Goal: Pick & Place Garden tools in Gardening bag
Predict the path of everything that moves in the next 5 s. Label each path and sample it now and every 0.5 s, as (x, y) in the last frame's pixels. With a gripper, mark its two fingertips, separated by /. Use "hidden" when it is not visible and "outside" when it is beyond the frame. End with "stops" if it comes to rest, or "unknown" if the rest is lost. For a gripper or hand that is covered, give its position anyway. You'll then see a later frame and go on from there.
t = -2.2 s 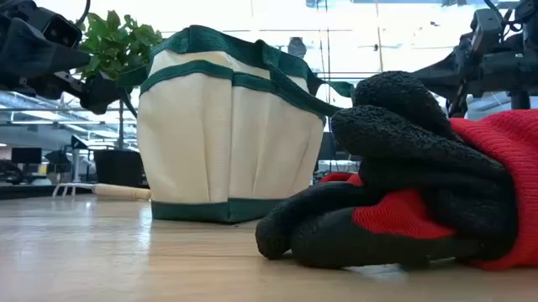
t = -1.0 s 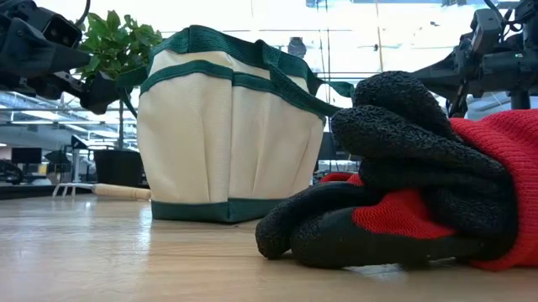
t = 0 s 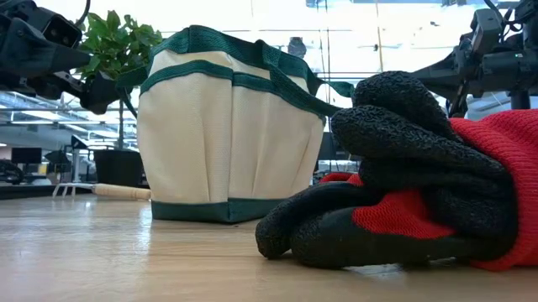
robot's left gripper: (145, 75)/(106, 45) (145, 75)/(106, 45) (148, 72)/(111, 52) (155, 62)/(133, 43) (165, 61)/(154, 46) (199, 49)/(196, 45) (239, 42)/(245, 36) (240, 32)/(253, 34) (245, 59)/(253, 71) (224, 90)/(230, 99) (214, 104)/(215, 112)

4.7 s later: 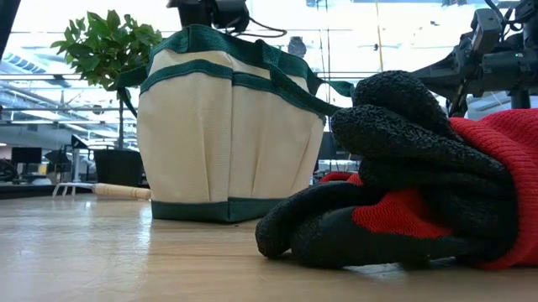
robot's left gripper: (217, 97)/(220, 106) (213, 108)/(214, 117) (214, 109)/(214, 118) (213, 108)/(214, 117) (210, 109)/(211, 117) (206, 113)/(208, 122) (203, 116)/(204, 123) (193, 126)/(191, 133) (196, 130)/(196, 137) (199, 131)/(198, 134) (199, 132)/(199, 133)

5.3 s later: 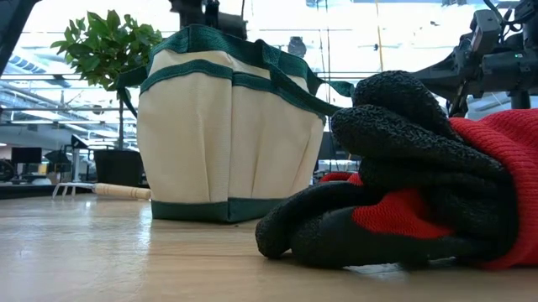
green spray bottle: hidden (233, 45) (240, 12) (228, 17) (195, 56) (190, 67) (185, 91) (183, 95) (183, 103) (183, 111) (183, 111)
robot's left gripper: (200, 106)/(199, 106) (222, 20)/(222, 16) outside outside (182, 11)/(179, 5) (181, 19)/(176, 12) (175, 34)/(170, 28) (175, 35)/(167, 26) (170, 34)/(158, 19) outside outside
robot's right gripper: (405, 86)/(405, 86) (405, 86)/(405, 86) (405, 86)/(405, 86) (405, 86)/(405, 86) (405, 86)/(405, 86) (405, 86)/(405, 86) (404, 93)/(404, 93) (404, 95)/(404, 95) (404, 94)/(404, 94) (405, 89)/(405, 89) (411, 76)/(411, 76)

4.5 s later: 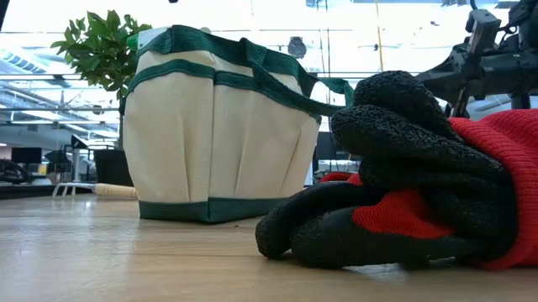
robot's left gripper: outside outside outside outside outside (120, 7)/outside (95, 14)/outside (78, 15)/outside (74, 16)/outside stops
robot's right gripper: (405, 89)/(405, 89) (411, 76)/(411, 76) (436, 9)/(436, 9) outside outside outside outside outside/(502, 40) (521, 21)/(457, 74) (505, 13)/(455, 71) outside/(433, 87)

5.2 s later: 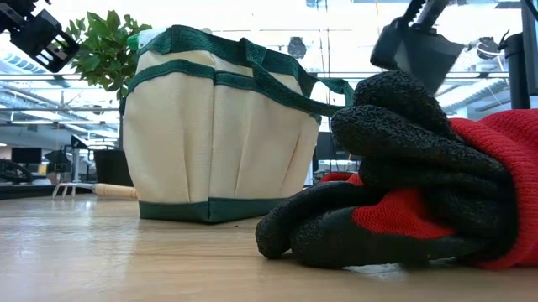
robot's left gripper: (74, 16)/outside (74, 16)/outside (69, 14)/outside (69, 14)/outside (69, 14)/outside (69, 14)/outside (64, 12)/outside (67, 15)/outside stops
robot's right gripper: outside/(406, 89) (467, 36)/(396, 128) (443, 82)/(397, 176) outside/(373, 122) outside/(420, 105) outside/(373, 79) outside/(368, 62) outside/(388, 59) outside/(394, 34) outside/(372, 45) outside/(382, 75)

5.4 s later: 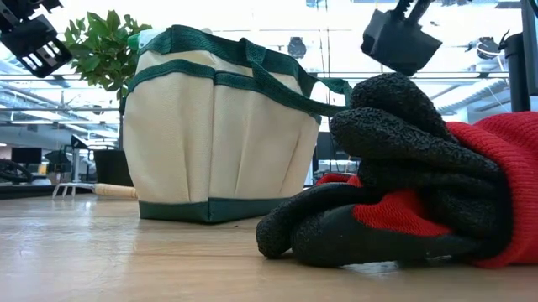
red and black gloves: (420, 185) (420, 185) (420, 185) (420, 185) (420, 185) (420, 185) (420, 185) (416, 184) (411, 184) (409, 184) (405, 184)
robot's right gripper: outside/(371, 51) outside/(390, 52) outside/(394, 89) (520, 126)/(393, 170) (517, 188)/(404, 209) (513, 187)/(402, 209) (494, 190)/(392, 207) (474, 190)/(383, 205) (471, 189)/(387, 206) (465, 189)/(385, 205) (453, 190)/(379, 205)

